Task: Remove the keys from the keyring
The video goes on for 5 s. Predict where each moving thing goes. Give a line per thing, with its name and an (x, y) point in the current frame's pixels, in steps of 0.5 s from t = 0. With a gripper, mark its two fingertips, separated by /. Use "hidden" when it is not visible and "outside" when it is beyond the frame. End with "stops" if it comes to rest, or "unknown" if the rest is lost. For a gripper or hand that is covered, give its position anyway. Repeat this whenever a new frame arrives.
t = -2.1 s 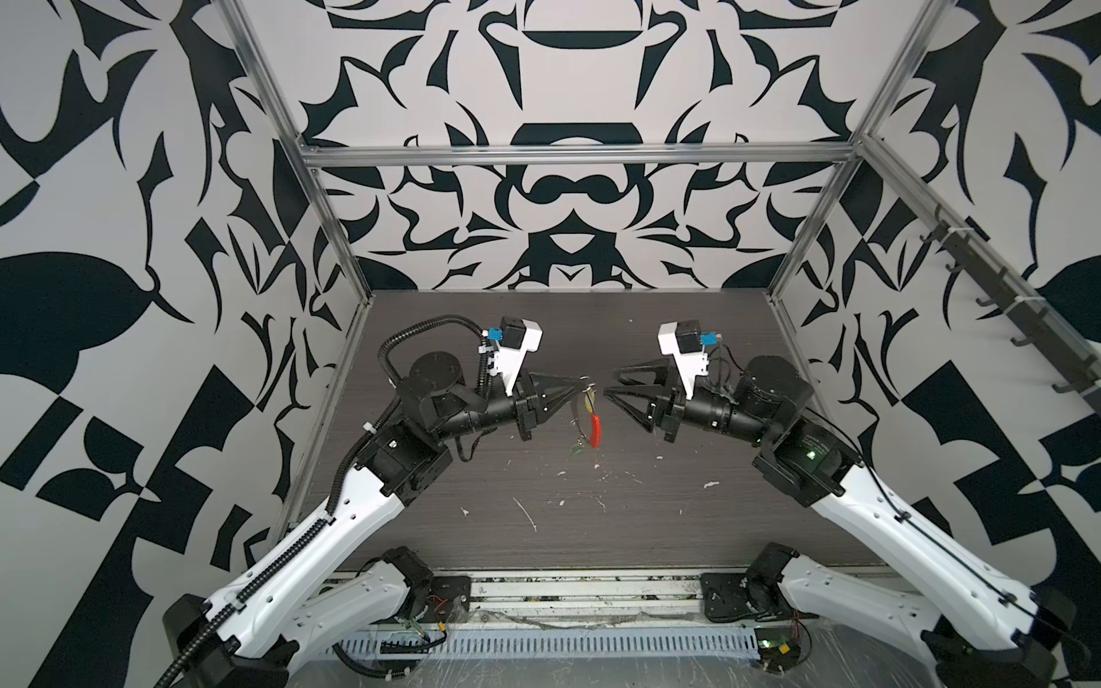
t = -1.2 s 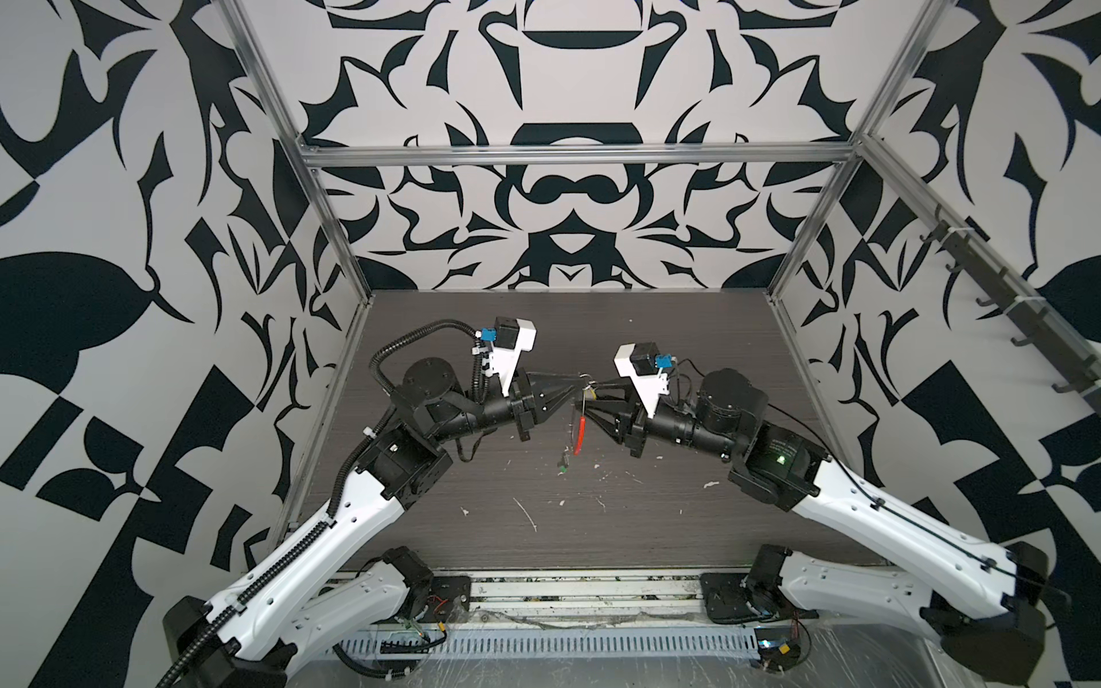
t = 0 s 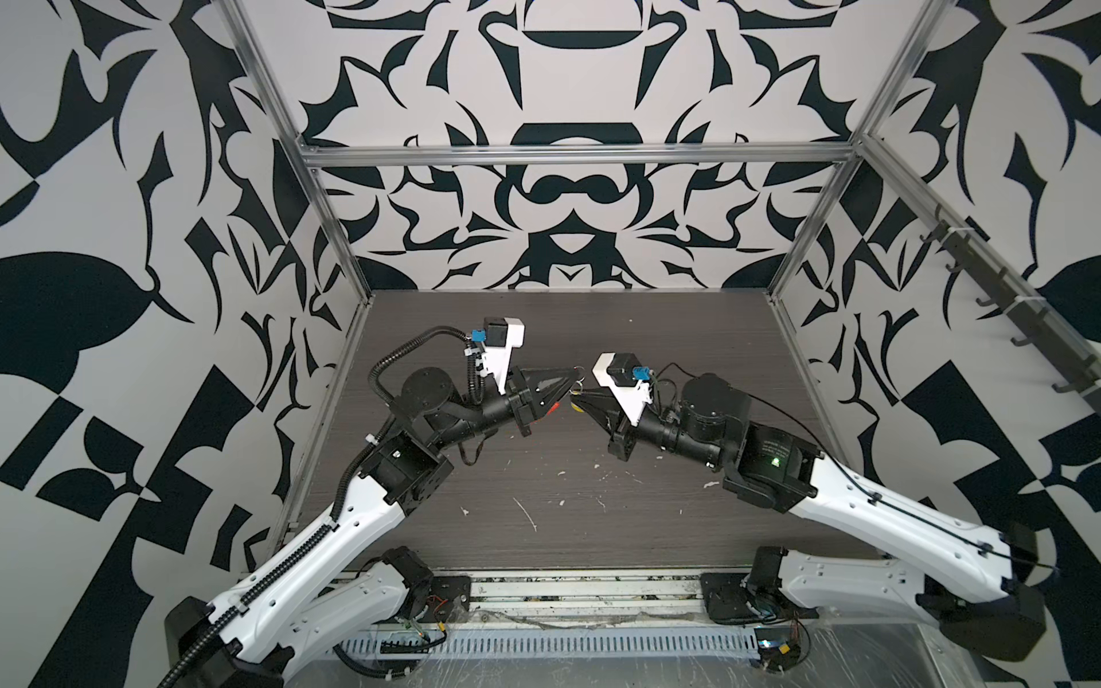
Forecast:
metal keyring with red grip and keys: (550, 396) (548, 384) (570, 413) (566, 420) (553, 418) (551, 420) (554, 423) (564, 431) stops
robot's left gripper: (569, 363)/(569, 363) (568, 356)/(568, 356) (563, 367)/(563, 367) (564, 377)/(564, 377) (564, 378)/(564, 378) (563, 376)/(563, 376) (566, 376)/(566, 376) (564, 377)/(569, 383) (569, 387)/(575, 394) stops
robot's right gripper: (571, 399)/(571, 397) (565, 391)/(566, 390) (565, 405)/(571, 394) (588, 422)/(599, 398) (586, 386)/(592, 369) (579, 385)/(581, 376) (577, 384)/(577, 384) (580, 395)/(580, 394) stops

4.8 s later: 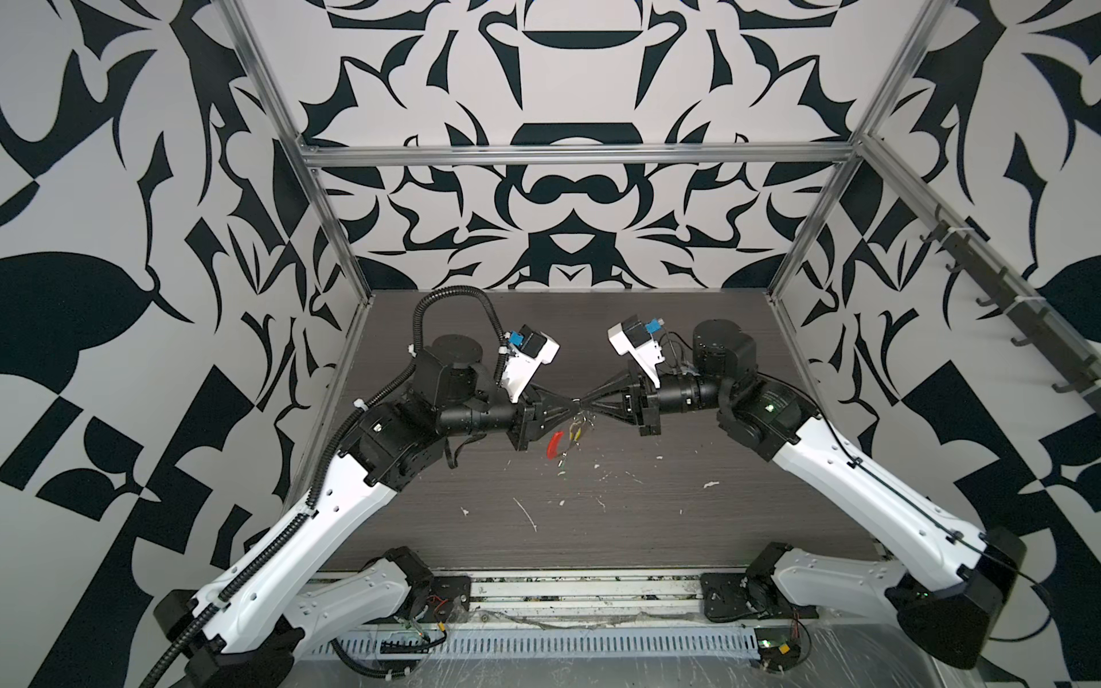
metal keyring with red grip and keys: (564, 437) (571, 440) (569, 440) (568, 440) (569, 440) (569, 439) (568, 429) (568, 420) (565, 417) (560, 417) (551, 419)
robot's left gripper: (569, 396)/(574, 401) (569, 391)/(574, 396) (570, 392)/(573, 396) (573, 393)/(575, 396) (573, 394)/(574, 396) (573, 393)/(573, 393) (566, 381)/(566, 381) (562, 373)/(562, 373) (558, 369)/(558, 369) stops
robot's right gripper: (581, 403)/(581, 402) (582, 404)/(582, 404) (581, 403)/(581, 403) (582, 405)/(582, 404) (582, 404)/(582, 403) (582, 400)/(582, 399) (590, 383)/(595, 368) (580, 391)/(587, 378) (572, 391)/(577, 382) (570, 390)/(570, 390) (560, 394)/(560, 394)

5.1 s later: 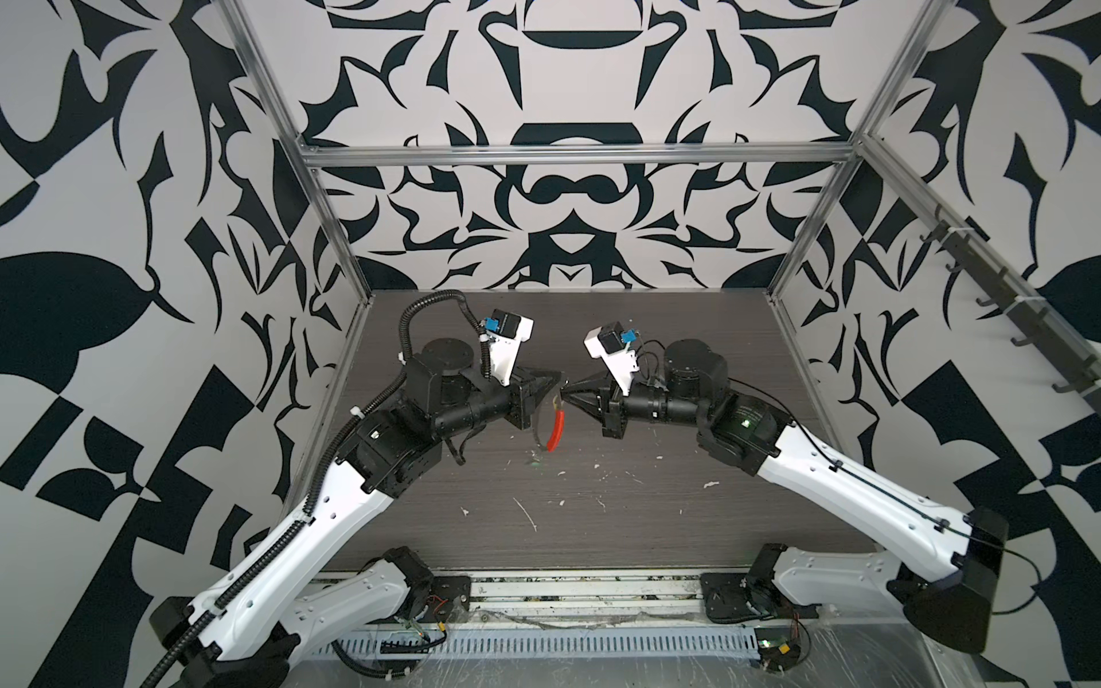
metal keyring with red grip and keys: (549, 420) (535, 418) (522, 400) (520, 394) (527, 398) (551, 413) (565, 415) (558, 418) (572, 422) (580, 425) (566, 426)
robot's left gripper: (554, 367)/(554, 367) (552, 369)/(552, 369) (539, 352)/(539, 352) (535, 342)/(535, 342) (536, 352)/(536, 352) (544, 368)/(544, 368) (548, 371)/(548, 371) (551, 374)/(551, 374) (557, 379)/(557, 379) stops
robot's right gripper: (559, 395)/(559, 395) (555, 395)/(555, 394) (543, 376)/(543, 376) (538, 364)/(538, 364) (545, 377)/(545, 377) (564, 393)/(565, 393) (568, 409)/(573, 400) (597, 381)/(605, 367) (576, 389)/(579, 377) (576, 390)/(577, 382) (573, 388)/(573, 388)

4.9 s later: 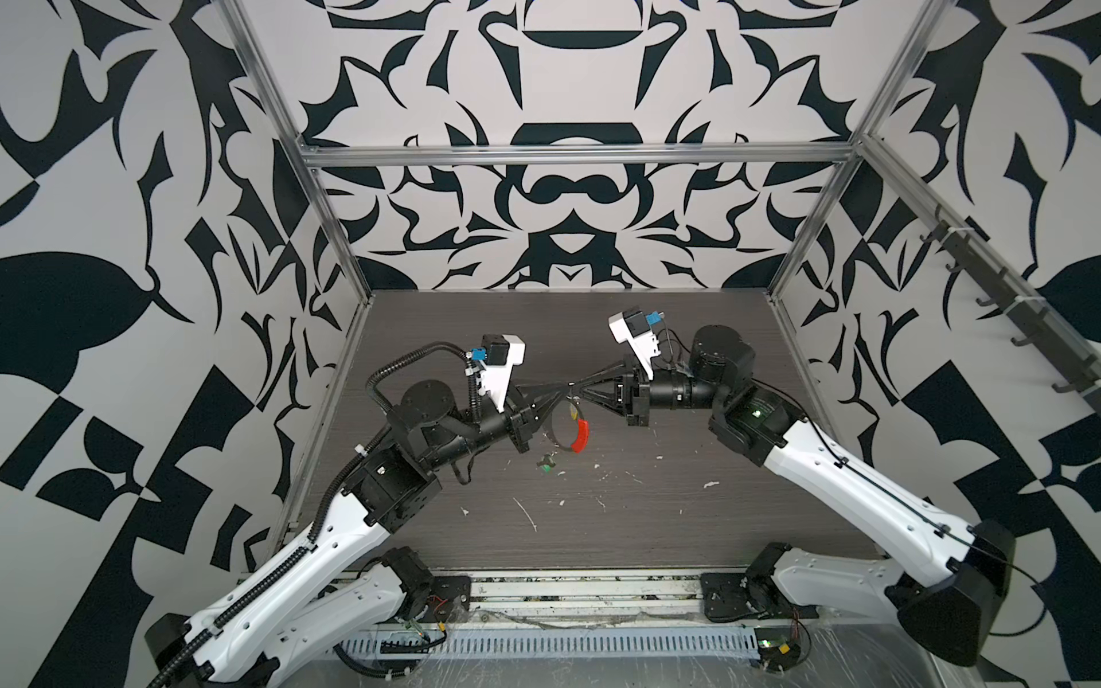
robot's right gripper: (573, 389)/(573, 388) (573, 389)/(573, 389) (573, 396)/(573, 395) (574, 400)/(574, 399) (575, 401)/(575, 400) (575, 400)/(575, 399) (575, 398)/(575, 395) (595, 383)/(601, 368) (593, 410)/(601, 391) (578, 417)/(586, 398) (572, 403)/(578, 391)

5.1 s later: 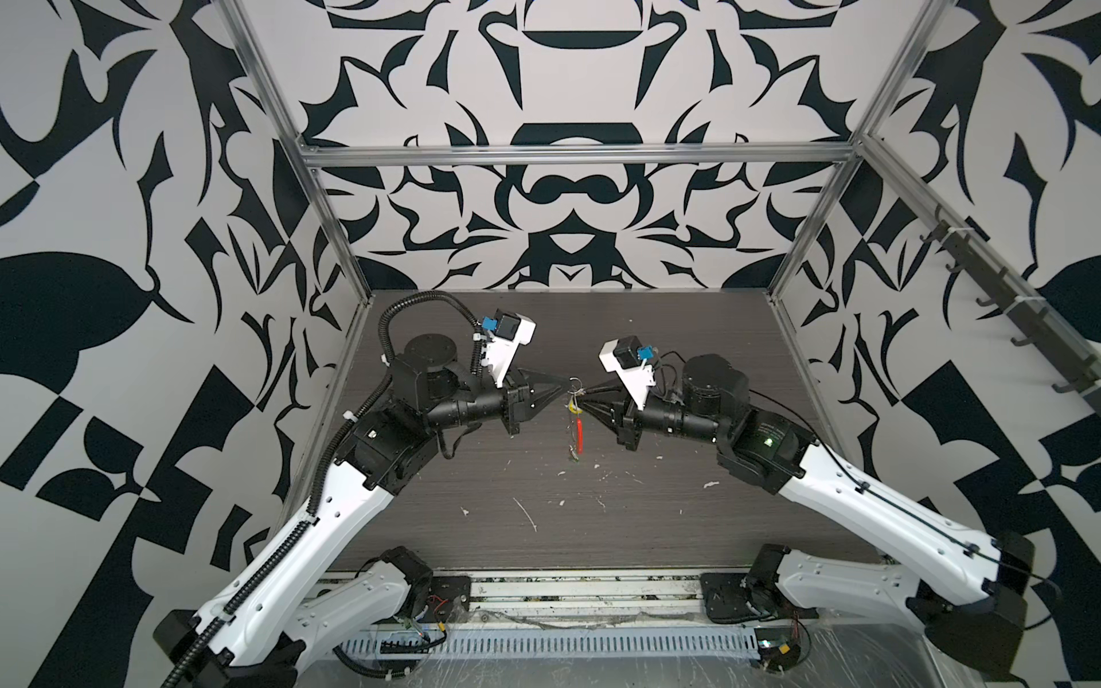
metal keyring with red grip and keys: (575, 421) (558, 409) (542, 396) (537, 382) (545, 394) (563, 421) (562, 421) (571, 429) stops

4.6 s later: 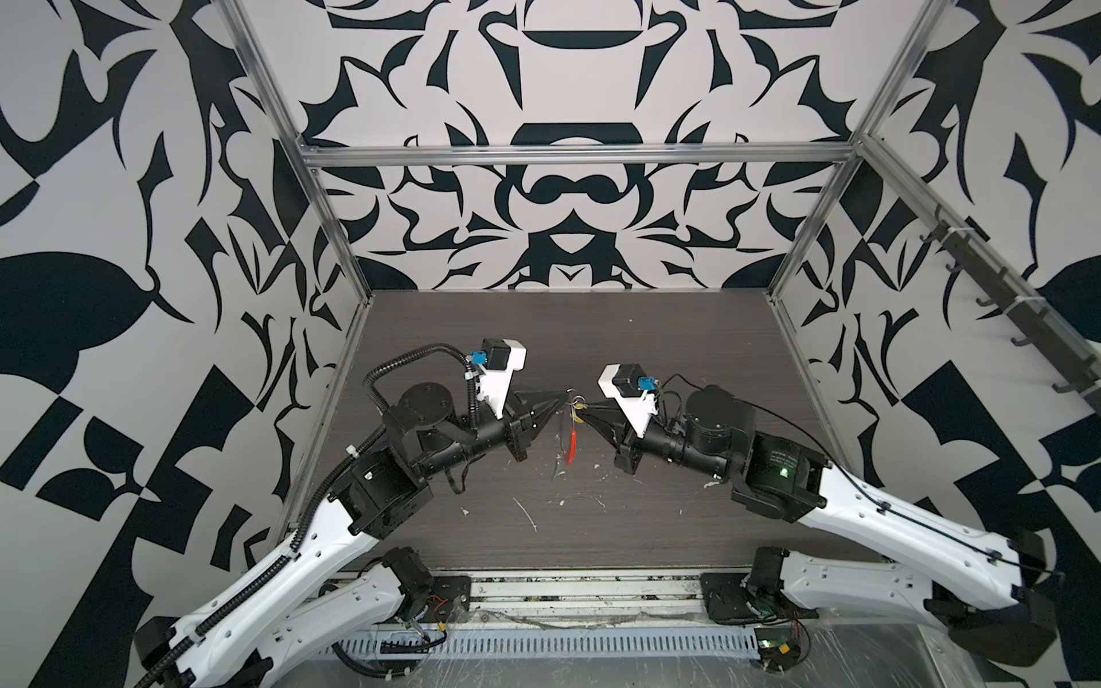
metal keyring with red grip and keys: (568, 432) (573, 437) (579, 442) (580, 443) (578, 442) (572, 434) (574, 434) (578, 451) (586, 459) (592, 456) (594, 455)
robot's left gripper: (557, 384)/(557, 384) (555, 386)/(555, 386) (557, 389)/(557, 389) (558, 390)/(558, 390) (558, 387)/(558, 387) (554, 382)/(554, 382) (558, 383)/(558, 383) (556, 386)/(567, 398) (576, 408)/(583, 417) (581, 416)/(584, 419) (582, 409)/(582, 409)
robot's right gripper: (578, 410)/(579, 409) (581, 414)/(582, 412) (578, 420)/(579, 419) (591, 436)/(603, 412) (589, 395)/(593, 376) (579, 399)/(579, 390) (576, 396)/(576, 396) (588, 414)/(589, 413) (591, 427)/(591, 426) (592, 427)/(592, 426) (593, 418)/(593, 417)

